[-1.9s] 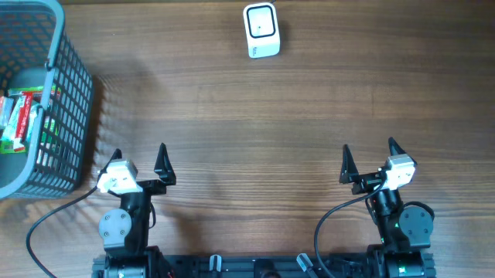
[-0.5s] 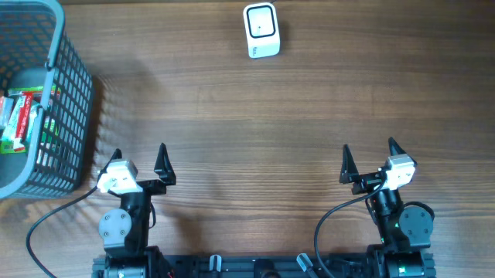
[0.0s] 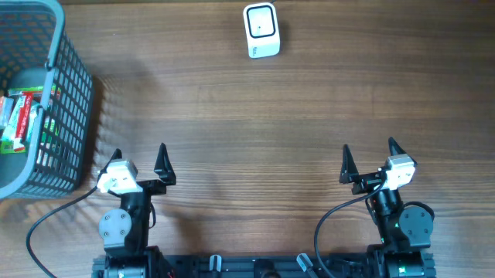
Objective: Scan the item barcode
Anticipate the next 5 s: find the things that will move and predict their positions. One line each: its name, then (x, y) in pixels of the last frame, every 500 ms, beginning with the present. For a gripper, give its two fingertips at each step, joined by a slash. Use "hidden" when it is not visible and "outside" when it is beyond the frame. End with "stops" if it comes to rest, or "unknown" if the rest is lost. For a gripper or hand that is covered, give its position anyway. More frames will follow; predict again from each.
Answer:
robot's left gripper: (121, 150)/(161, 145) (121, 148)/(161, 144) (104, 158)/(147, 147) (60, 69)/(115, 52) outside/(9, 73) outside outside outside/(1, 98) outside/(5, 127) outside/(27, 143) (20, 158)/(54, 150)

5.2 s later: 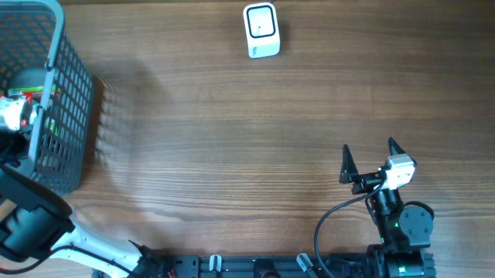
green-lidded jar: (46, 157) (47, 157) (49, 158) (49, 158) (36, 143) hidden hidden (56, 121) (138, 105) (214, 110) (261, 124)
robot's left gripper: (26, 152)/(59, 146) (33, 156)/(63, 150) (41, 159)/(66, 154) (44, 162)/(67, 157) (35, 158)/(57, 154) outside/(10, 135) outside (48, 125)/(79, 121) (126, 106)/(151, 111) (216, 111)/(234, 120) (253, 118)/(269, 127)

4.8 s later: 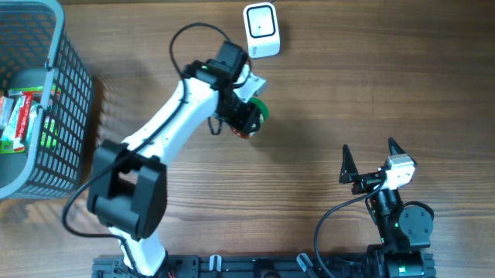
green-lidded jar: (251, 118) (277, 133) (275, 144) stops
robot's left gripper: (240, 117)/(257, 126) (264, 130)/(284, 143) (263, 125)/(292, 144) (189, 33)/(235, 50) outside outside outside/(18, 97) (1, 106)/(41, 101) (14, 113)/(54, 108) (21, 120)/(60, 114) (17, 123)/(57, 118)

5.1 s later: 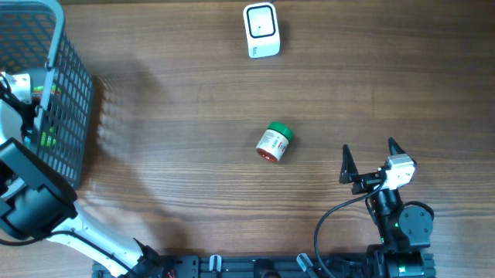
green and clear snack bag: (29, 120) (29, 120) (29, 118) (15, 99) (31, 86) (92, 82) (151, 99) (208, 129) (211, 134) stops
light teal packet: (21, 122) (21, 122) (21, 122) hidden hidden (97, 85) (134, 103) (196, 134) (200, 143) stops
red stick sachet: (23, 121) (23, 121) (26, 120) (11, 102) (28, 89) (92, 84) (154, 99) (215, 127) (219, 131) (257, 141) (257, 141)
robot's left gripper: (15, 122)/(55, 117) (15, 123)/(56, 118) (29, 124)/(45, 122) (28, 120)/(32, 120) outside (38, 94)/(43, 93) (169, 103)/(173, 104) (193, 120)/(213, 126) (203, 123)/(211, 126) (174, 82)/(204, 91) outside/(20, 48)

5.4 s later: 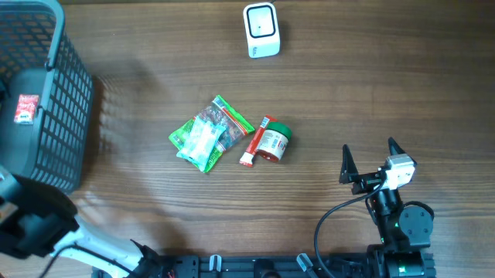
small red tissue pack: (26, 109) (26, 109) (26, 109) (27, 109) (28, 107) hidden (73, 103) (158, 127) (170, 200) (168, 216) (168, 216)
robot's left gripper: outside/(8, 87) outside/(28, 93) (14, 114)/(47, 103) (27, 116)/(44, 111) (25, 113)/(38, 109) outside (54, 111)/(74, 109) (152, 124)/(170, 127) (182, 129)/(214, 144) stops

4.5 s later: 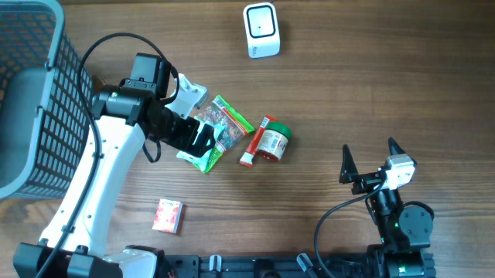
robot's left gripper: (179, 128)/(212, 144) (179, 128)/(212, 144) (185, 119)/(217, 134) (204, 149)/(235, 157) (150, 131)/(186, 115) (135, 138)/(171, 119) stops
robot's right gripper: (344, 147)/(386, 140) (344, 147)/(386, 140) (344, 147)/(386, 140) (344, 147)/(386, 140) (344, 147)/(386, 140) (326, 158)/(361, 142) (335, 152)/(372, 140) (326, 107)/(360, 116) (287, 121)/(321, 135) (272, 123)/(305, 135) (266, 120)/(298, 134)

